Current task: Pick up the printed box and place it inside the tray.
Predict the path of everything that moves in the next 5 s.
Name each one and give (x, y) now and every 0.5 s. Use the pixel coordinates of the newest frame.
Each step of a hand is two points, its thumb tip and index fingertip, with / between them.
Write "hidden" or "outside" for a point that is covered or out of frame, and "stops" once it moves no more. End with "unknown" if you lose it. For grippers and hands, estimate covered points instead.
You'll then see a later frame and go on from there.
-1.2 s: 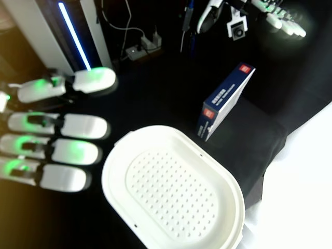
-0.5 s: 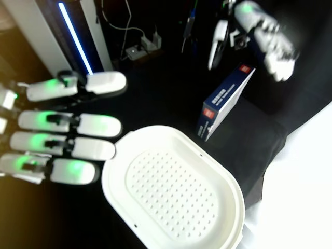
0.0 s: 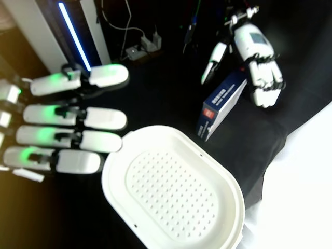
blue and white printed box: (224, 102) (221, 103) (220, 99) (211, 86) (182, 78) (165, 78) (165, 85) (168, 87) (164, 99) (162, 122) (167, 148)
left robot hand: (102, 91)/(128, 75) (105, 91)/(129, 74) (110, 91)/(132, 71) (119, 88)/(146, 65) (137, 78)/(174, 56) (152, 78)/(187, 64) (158, 86)/(181, 86) (158, 88)/(180, 89) (147, 100)/(169, 103) (140, 122)/(163, 129) (141, 148)/(164, 160)
right robot hand: (203, 84)/(259, 105) (204, 90)/(242, 109) (213, 82)/(230, 95) (209, 63)/(225, 78) (187, 59)/(197, 75) (174, 61)/(179, 78) (172, 59)/(183, 86) (153, 43)/(194, 67) (163, 38)/(232, 44) (181, 36)/(253, 41) (182, 35)/(251, 37)

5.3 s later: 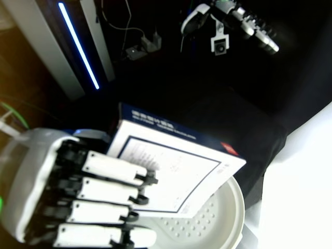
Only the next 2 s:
blue and white printed box: (169, 164) (175, 162) (172, 171) (167, 177) (171, 174)
left robot hand: (141, 163)/(165, 179) (153, 159)/(177, 173) (161, 118)/(209, 142) (160, 110)/(210, 137) (155, 110)/(202, 134)
right robot hand: (183, 34)/(250, 35) (183, 33)/(251, 37) (183, 34)/(252, 38) (185, 36)/(250, 43) (186, 37)/(249, 46)

